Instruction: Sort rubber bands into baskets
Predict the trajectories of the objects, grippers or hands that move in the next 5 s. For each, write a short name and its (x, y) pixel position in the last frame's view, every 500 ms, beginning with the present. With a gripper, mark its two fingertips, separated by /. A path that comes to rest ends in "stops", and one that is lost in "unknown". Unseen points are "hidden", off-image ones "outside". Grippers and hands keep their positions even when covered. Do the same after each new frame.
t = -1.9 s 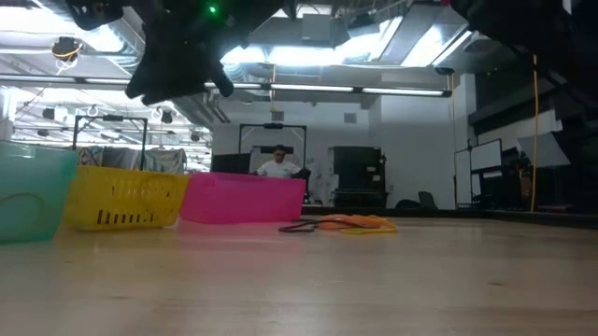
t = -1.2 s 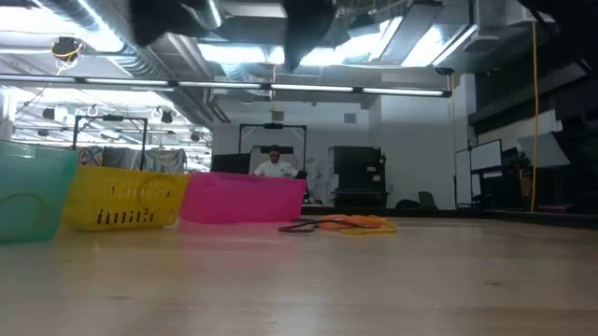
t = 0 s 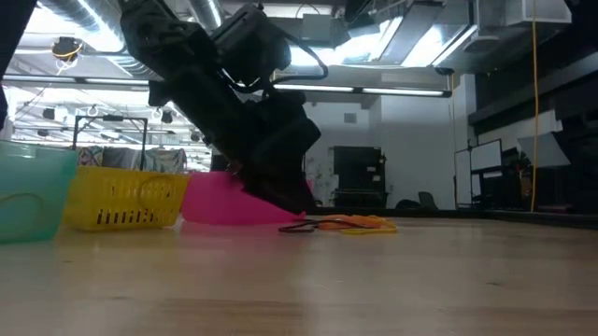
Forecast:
black rubber band: (300, 227) (300, 227) (300, 227) (300, 227) (300, 227) (300, 227) (300, 227) (300, 227) (301, 218) (302, 207) (275, 93)
orange rubber band: (339, 224) (339, 224) (339, 224) (339, 224) (339, 224) (339, 224) (339, 224) (339, 224) (339, 224) (339, 224) (344, 209)
robot's left gripper: (302, 211)/(315, 211) (299, 194)/(311, 192) (305, 163)/(318, 157) (308, 192)/(320, 189) (298, 204)/(310, 204) (266, 197)/(276, 199) (303, 167)/(315, 163) (302, 210)/(315, 211) (307, 230)/(320, 232) (314, 217)/(315, 217) (290, 76)/(290, 75)

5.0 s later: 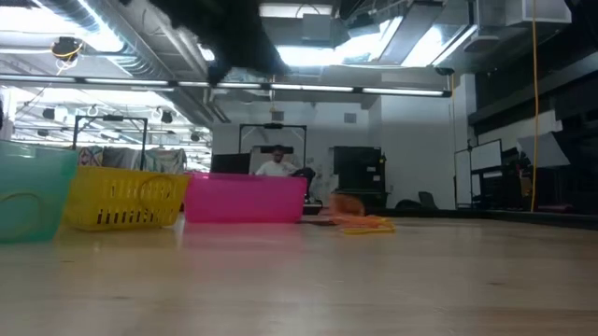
black rubber band: (275, 93) (182, 48) (132, 92) hidden hidden hidden hidden hidden hidden hidden hidden
black rubber band: (322, 222) (322, 222) (322, 222) (322, 222) (322, 222) (322, 222) (322, 222) (328, 211) (315, 130) (225, 57) (142, 79)
orange rubber band: (344, 209) (338, 223) stops
robot's left gripper: (290, 76)/(290, 75) (220, 15)/(220, 15) (149, 56)/(149, 56) (130, 83)/(128, 77) (133, 104)/(130, 96) (132, 104)/(130, 96) (132, 104)/(131, 96) (124, 101)/(123, 91) (107, 71)/(107, 54) (117, 46)/(114, 25) (115, 36)/(111, 14)
robot's right gripper: (341, 15)/(343, 20) (340, 11)/(341, 18) (324, 28)/(325, 35) (330, 63)/(330, 68) (343, 149)/(338, 151) (341, 206)/(339, 205) (336, 228)/(335, 225) (337, 214)/(337, 213) (322, 126)/(322, 126) (206, 8)/(206, 8) (133, 70)/(133, 70)

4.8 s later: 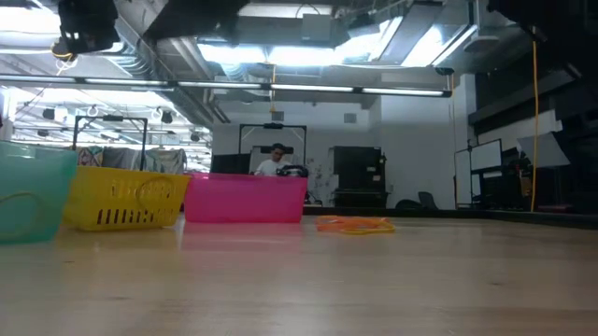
black rubber band: (152, 56) (126, 114) (107, 152) hidden hidden hidden hidden hidden hidden hidden hidden
yellow rubber band: (367, 227) (367, 227) (367, 227) (367, 227) (367, 227) (367, 227) (368, 226) (371, 223) (340, 164) (285, 67) (73, 39)
robot's left gripper: (116, 38)/(113, 17) (115, 36)/(111, 14) (115, 36)/(111, 14) (115, 36)/(112, 14) (122, 41)/(120, 21) (123, 41)/(121, 21) (123, 41)/(121, 22) (123, 42)/(121, 22) (123, 41)/(121, 21) outside outside
robot's right gripper: (155, 29)/(155, 29) (124, 121)/(124, 121) (116, 123)/(117, 123) (127, 122)/(143, 128) (303, 113)/(305, 119) (372, 189)/(377, 184) (381, 221)/(386, 214) (393, 245)/(396, 239) (383, 224)/(384, 224) (258, 88)/(258, 88) outside

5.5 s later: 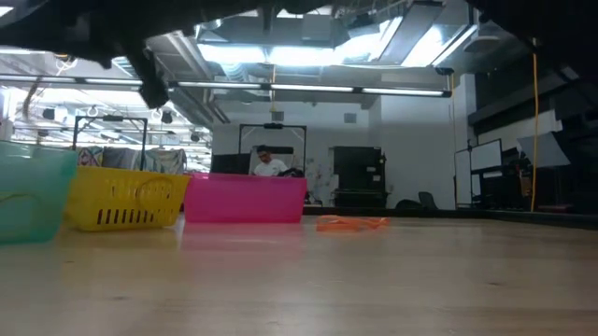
yellow rubber band: (33, 98) (25, 164) (19, 217) stops
orange rubber band: (367, 223) (367, 223) (367, 223) (367, 223) (367, 223) (368, 223) (374, 224) (379, 222) (355, 171) (260, 114) (216, 100)
robot's left gripper: outside outside outside outside (123, 8)/outside (129, 13)/outside (129, 14)/outside (132, 15)/outside (132, 15)/outside outside (190, 31)/(182, 12)
robot's right gripper: outside outside (141, 78)/(155, 105) (339, 135)/(335, 138) (402, 192)/(392, 194) (376, 217)/(367, 215) (405, 233)/(395, 232) (402, 229)/(401, 229) (386, 160)/(385, 160) (261, 98)/(261, 98) (225, 97)/(225, 97)

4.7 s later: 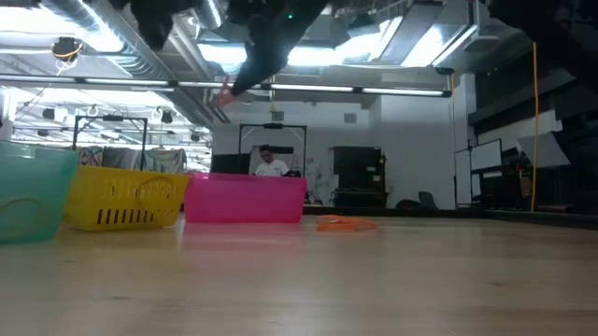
orange rubber band: (347, 222) (347, 222) (347, 222) (347, 222) (347, 222) (348, 222) (347, 210) (340, 175) (272, 141) hidden hidden
robot's left gripper: outside (179, 40)/(170, 22) (152, 40)/(140, 22) (148, 75)/(138, 59) stops
robot's right gripper: (236, 90)/(236, 90) (227, 112)/(228, 112) (239, 130)/(243, 128) (331, 155)/(331, 157) (325, 197)/(327, 199) (327, 223)/(330, 222) (323, 226)/(325, 226) (336, 184)/(337, 184) (246, 116)/(247, 116) (238, 113)/(241, 115) (299, 145)/(310, 148)

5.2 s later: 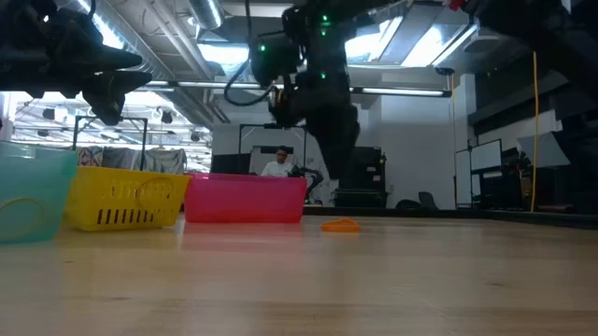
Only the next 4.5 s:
orange rubber band: (340, 226) (340, 226) (331, 207) (261, 124) (216, 108) hidden hidden hidden hidden hidden
robot's right gripper: (332, 175)/(338, 176) (346, 230)/(348, 227) (349, 233)/(349, 233) (280, 136)/(280, 136) (211, 97)/(212, 97) (227, 111)/(234, 110) (204, 64)/(214, 71) (298, 2)/(299, 14) outside outside/(425, 14)

